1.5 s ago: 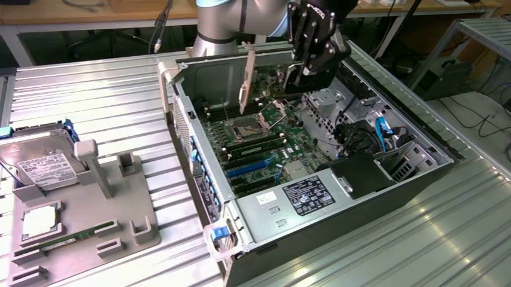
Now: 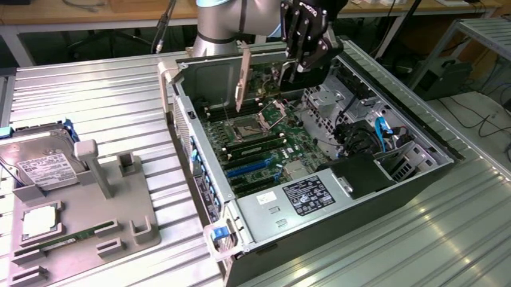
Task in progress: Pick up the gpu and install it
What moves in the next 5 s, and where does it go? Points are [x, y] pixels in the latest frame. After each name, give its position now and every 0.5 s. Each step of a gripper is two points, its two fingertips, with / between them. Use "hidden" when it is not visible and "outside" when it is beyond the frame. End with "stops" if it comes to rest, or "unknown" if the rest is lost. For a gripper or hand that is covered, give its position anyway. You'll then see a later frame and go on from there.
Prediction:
graphics card with metal bracket: [284, 77] [283, 78] [283, 80] [283, 83] [283, 84] [281, 89] [279, 94] [277, 98] [275, 101] [273, 103] [272, 106]
gripper: [289, 72]/[295, 79] [289, 73]/[294, 80] [289, 74]/[294, 81] [288, 76]/[294, 83] [287, 79]/[293, 85] [287, 82]/[292, 89] [285, 86]/[291, 93] [283, 91]/[288, 98] [281, 94]/[286, 101] [281, 97]/[285, 103] [276, 100]/[280, 107]

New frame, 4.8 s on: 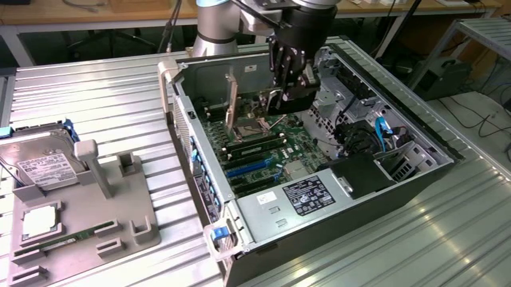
graphics card with metal bracket: [272, 104] [271, 108] [269, 113] [267, 118] [266, 122] [264, 126] [262, 131] [261, 135] [260, 139] [259, 142] [257, 145]
gripper: [278, 99]/[282, 106] [277, 104]/[281, 111] [275, 109]/[279, 116] [273, 113]/[277, 120] [269, 116]/[273, 123] [270, 120]/[275, 127] [267, 124]/[271, 131] [265, 128]/[269, 135] [264, 131]/[268, 139] [262, 135]/[266, 142] [262, 139]/[266, 146]

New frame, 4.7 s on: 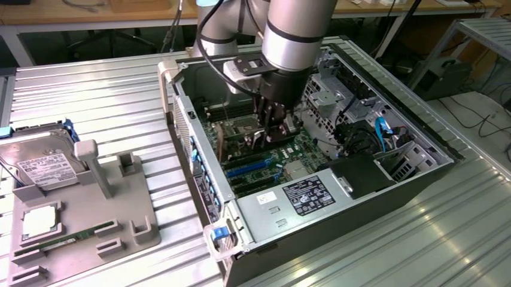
graphics card with metal bracket: [258, 143] [256, 146] [255, 148] [253, 151] [252, 153] [251, 155] [250, 156] [249, 158] stops
gripper: [263, 137]/[267, 144] [261, 140]/[265, 147] [260, 143]/[264, 150] [259, 145]/[263, 152] [258, 147]/[262, 154] [256, 149]/[260, 156] [256, 150]/[259, 157] [254, 151]/[257, 159] stops

